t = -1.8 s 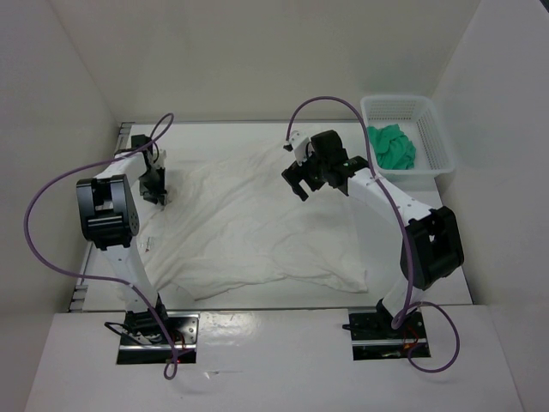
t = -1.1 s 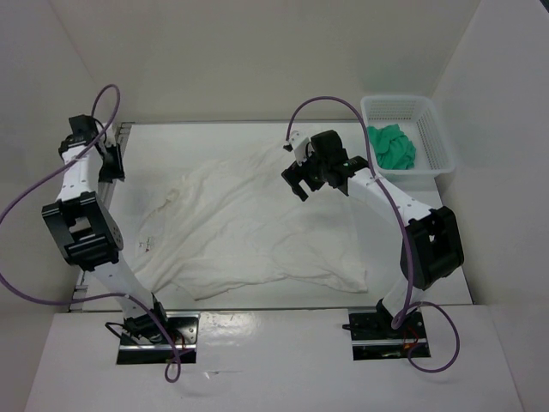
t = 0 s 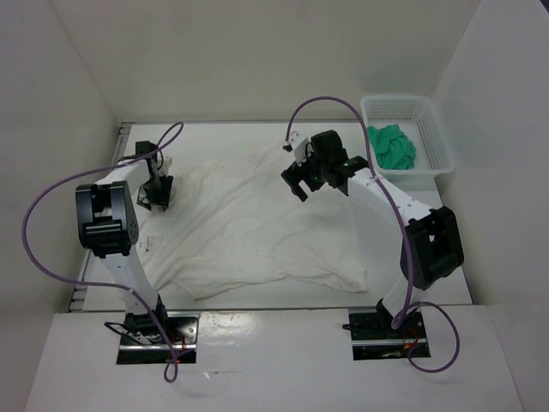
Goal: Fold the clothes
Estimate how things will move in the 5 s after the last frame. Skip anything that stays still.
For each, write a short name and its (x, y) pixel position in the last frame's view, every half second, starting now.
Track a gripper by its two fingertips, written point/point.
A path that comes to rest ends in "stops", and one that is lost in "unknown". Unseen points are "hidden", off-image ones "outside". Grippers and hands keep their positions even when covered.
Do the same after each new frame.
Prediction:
robot's left gripper: (151, 209)/(165, 210) (156, 207)/(166, 208) (156, 205)/(161, 206) (153, 204)/(154, 204) (145, 200)/(145, 200) (123, 202)/(123, 202) (102, 183)/(102, 183) (83, 174)/(90, 173) (132, 202)/(154, 202) (136, 207)/(162, 206) (138, 213)/(163, 210)
robot's right gripper: (293, 191)/(311, 171) (293, 191)/(311, 171) (293, 192)/(311, 172) (293, 192)/(310, 172) (292, 193)/(309, 173) (292, 195)/(309, 175) (292, 195)/(309, 175) (292, 196)/(309, 176) (293, 184)/(312, 166) (294, 166)/(314, 154) (292, 174)/(312, 163)

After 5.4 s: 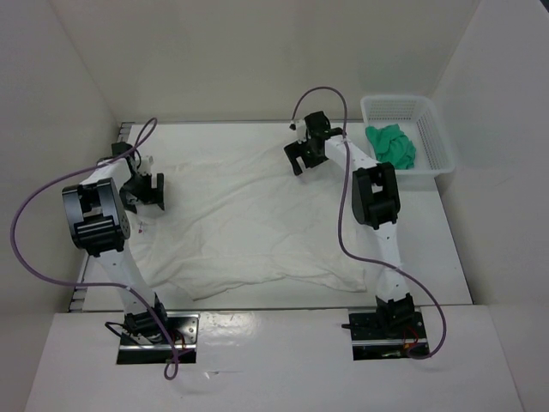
white tank top: (244, 220) (247, 222) (249, 224) (249, 224) (249, 224) (250, 224) (250, 225) (251, 225) (257, 221) (259, 220) (261, 218)
robot's left gripper: (137, 212)/(163, 209) (145, 193)/(170, 192) (167, 160)/(190, 161) (159, 161)/(185, 162) (152, 218)/(178, 220) (155, 215)/(181, 217) (157, 215)/(182, 216) (157, 211)/(182, 213) (172, 188)/(196, 193) (186, 167)/(208, 172) (192, 163)/(214, 169)
robot's right gripper: (296, 175)/(316, 164) (313, 201)/(333, 189) (317, 223)/(337, 207) (313, 223)/(333, 206) (311, 193)/(332, 180) (315, 187)/(337, 176) (316, 197)/(337, 187) (320, 216)/(340, 204) (308, 230)/(327, 213) (303, 238)/(321, 220) (301, 241)/(319, 223)

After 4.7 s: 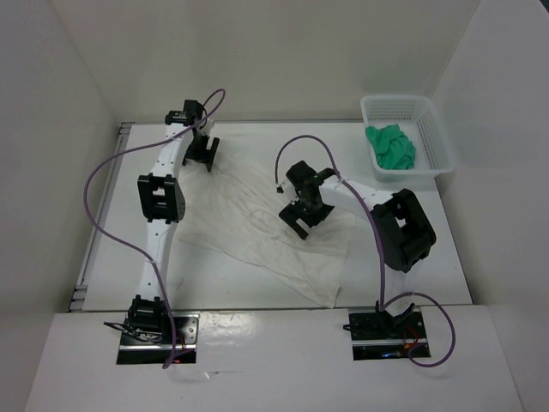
white tank top: (259, 220) (262, 217) (262, 217) (252, 214) (246, 212) (245, 212) (244, 212) (244, 212) (249, 211) (256, 208) (270, 202)
robot's left gripper: (187, 166)/(209, 171) (193, 162)/(216, 168) (211, 157)/(233, 166) (218, 156)/(239, 165) (225, 156)/(246, 164) (175, 125)/(202, 129) (180, 207)/(205, 209) (183, 199)/(207, 201) (186, 204)/(207, 206) (187, 202)/(201, 203) (196, 180)/(209, 183)
robot's right gripper: (303, 238)/(321, 220) (299, 244)/(317, 225) (290, 258)/(305, 238) (262, 269)/(272, 246) (234, 274)/(245, 253) (236, 258)/(244, 230) (265, 178)/(283, 166) (256, 186)/(273, 175) (275, 180)/(278, 179) (299, 177)/(299, 177) (338, 186)/(338, 186)

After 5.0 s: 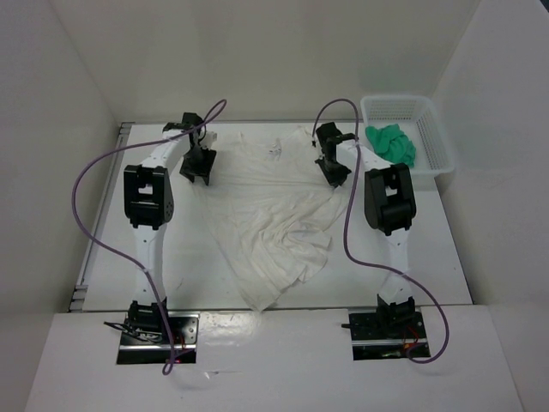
white tank top: (269, 202) (274, 201) (274, 201) (274, 201) (274, 201) (273, 201) (273, 201) (274, 201) (274, 201) (266, 203) (258, 202)
robot's left gripper: (195, 182)/(209, 184) (203, 162)/(219, 166) (195, 160)/(219, 163) (204, 211)/(226, 214) (213, 207)/(233, 213) (201, 207)/(205, 208) (194, 206)/(212, 210) (205, 215)/(221, 216) (221, 225)/(221, 225) (193, 209)/(193, 209) (183, 201)/(183, 201)
robot's right gripper: (338, 186)/(338, 186) (340, 183)/(347, 180) (333, 171)/(355, 164) (312, 193)/(333, 183) (312, 207)/(332, 197) (312, 207)/(332, 197) (316, 210)/(336, 199) stops

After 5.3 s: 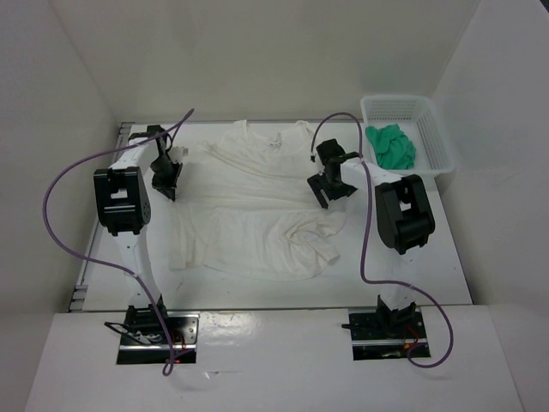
white tank top: (256, 202) (253, 200) (246, 200) (240, 200) stops
robot's left gripper: (172, 200)/(172, 200) (165, 199)/(165, 199) (142, 197)/(149, 198) (136, 208)/(156, 211) (135, 243)/(155, 249) (135, 252)/(158, 257) (139, 254)/(161, 257) (138, 255)/(157, 257) (144, 252)/(162, 255) (154, 256)/(154, 256) (159, 235)/(159, 235)
robot's right gripper: (327, 206)/(348, 195) (336, 204)/(358, 194) (347, 196)/(372, 186) (322, 228)/(339, 217) (307, 251)/(318, 240) (305, 256)/(317, 244) stops

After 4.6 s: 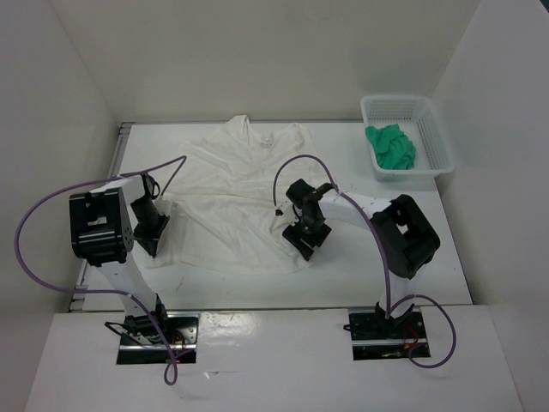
white tank top: (240, 200) (241, 199) (242, 199) (249, 191) (256, 184) (256, 185) (254, 188) (251, 190) stops
robot's left gripper: (154, 256)/(154, 256) (161, 232)/(161, 232) (166, 226)/(166, 226) (168, 221)/(168, 221) (163, 222)/(163, 222) (140, 224)/(140, 224) (134, 237)/(134, 237) (133, 244)/(133, 244) (139, 250)/(139, 250) (144, 250)/(144, 250) (145, 252)/(145, 252)
robot's right gripper: (306, 259)/(317, 246) (308, 258)/(318, 246) (312, 252)/(312, 252) (346, 205)/(346, 205) (361, 206)/(361, 206) (364, 192)/(364, 192) (369, 192)/(369, 192) (346, 186)/(346, 186) (290, 204)/(299, 195) (303, 207)/(314, 196) (298, 217)/(308, 207)

